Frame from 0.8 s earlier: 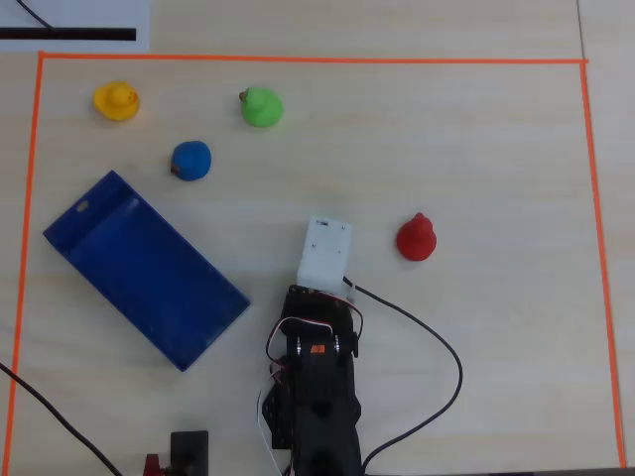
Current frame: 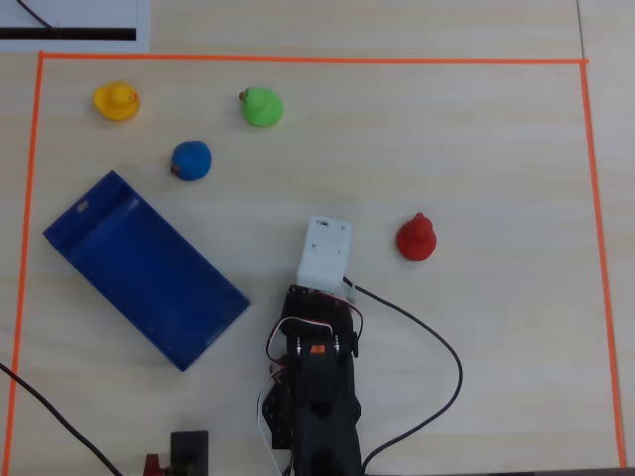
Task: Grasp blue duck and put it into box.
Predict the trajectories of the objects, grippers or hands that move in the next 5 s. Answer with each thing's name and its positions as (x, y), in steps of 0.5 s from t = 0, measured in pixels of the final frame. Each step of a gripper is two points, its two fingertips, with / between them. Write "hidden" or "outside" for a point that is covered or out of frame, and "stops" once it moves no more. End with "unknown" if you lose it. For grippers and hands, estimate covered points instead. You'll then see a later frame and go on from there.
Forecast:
blue rubber duck: (190, 161) (190, 161) (190, 161) (190, 161) (190, 161) (190, 161) (190, 161) (190, 161) (190, 161) (200, 154) (193, 185)
black robot gripper: (312, 292)/(320, 294) (312, 292)/(320, 294) (312, 292)/(320, 294) (312, 292)/(320, 294) (312, 292)/(320, 294) (288, 264)/(325, 279) (228, 217)/(281, 234) (162, 168)/(224, 182) (147, 154)/(209, 168) (175, 144)/(217, 160) (177, 155)/(214, 170)

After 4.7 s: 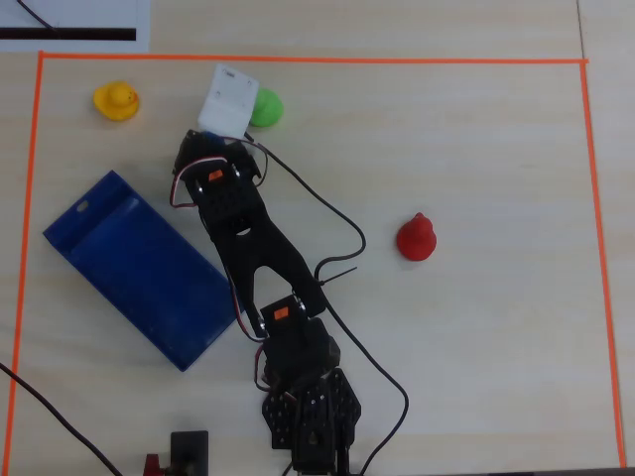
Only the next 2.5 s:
blue rubber duck: (206, 149) (185, 209) (163, 269) (155, 293) stops
black robot gripper: (192, 137)/(222, 155) (167, 167)/(208, 180) (142, 196)/(194, 206) (207, 193)/(254, 208) (294, 232)/(320, 241) (307, 274)/(320, 278)

